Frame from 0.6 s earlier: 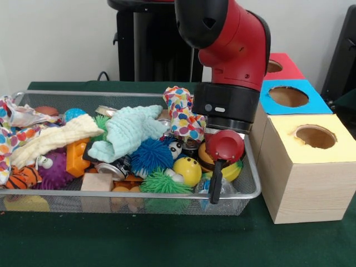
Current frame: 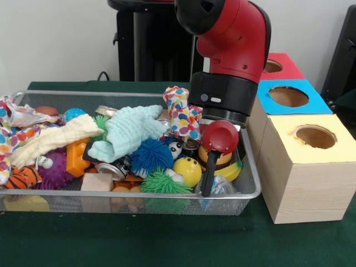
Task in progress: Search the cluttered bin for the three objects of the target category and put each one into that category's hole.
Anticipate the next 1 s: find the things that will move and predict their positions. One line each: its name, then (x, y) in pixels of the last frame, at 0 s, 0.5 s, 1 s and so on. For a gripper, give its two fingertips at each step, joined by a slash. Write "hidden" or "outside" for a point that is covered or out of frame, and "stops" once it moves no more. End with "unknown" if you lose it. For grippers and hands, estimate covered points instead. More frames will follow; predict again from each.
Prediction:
gripper: (207, 190)/(209, 194) (212, 181)/(216, 183) (231, 171)/(237, 172)

